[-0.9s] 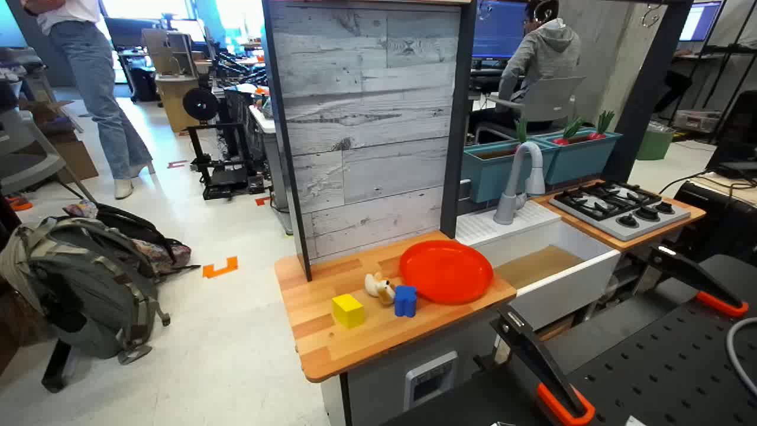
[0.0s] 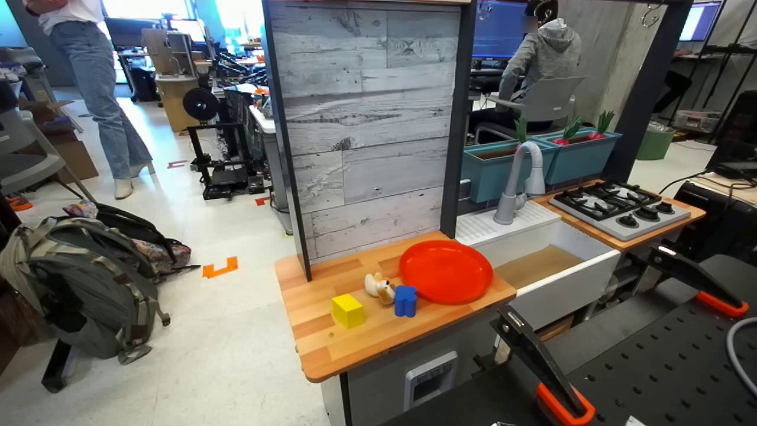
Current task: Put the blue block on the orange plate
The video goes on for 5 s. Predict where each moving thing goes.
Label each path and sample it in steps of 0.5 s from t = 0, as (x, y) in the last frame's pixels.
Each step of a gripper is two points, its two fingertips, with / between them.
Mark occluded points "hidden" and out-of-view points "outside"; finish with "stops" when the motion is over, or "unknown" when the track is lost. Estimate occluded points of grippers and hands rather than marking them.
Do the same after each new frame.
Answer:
blue block: (406, 302) (406, 302) (406, 302) (406, 302) (406, 302) (405, 301) (404, 300) (403, 297) (405, 292) (409, 261) (442, 247)
orange plate: (446, 271) (446, 271) (446, 271) (446, 271) (446, 271) (447, 271) (453, 272) (452, 270) (459, 271) (459, 281) (459, 285)
gripper: outside (677, 42)/(626, 61) (592, 170)/(551, 190) (517, 231)/(476, 250) (459, 270)/(417, 287) (438, 290)/(396, 307) (419, 303)/(392, 313) (413, 303)/(395, 310) (416, 299)/(397, 306) (413, 270)/(394, 277) (455, 245)/(437, 252)

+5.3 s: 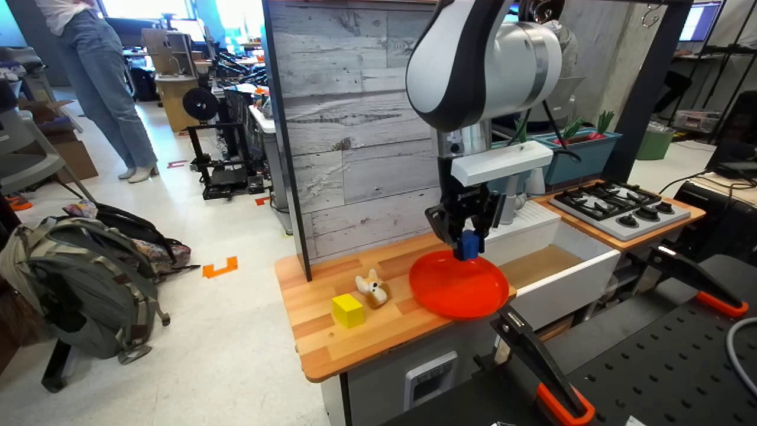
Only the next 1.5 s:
blue block: (467, 245) (484, 265) (481, 277) (479, 278)
gripper: (479, 251)/(461, 258) (498, 271)/(480, 278) (494, 283)/(475, 291) (499, 270)/(461, 286)

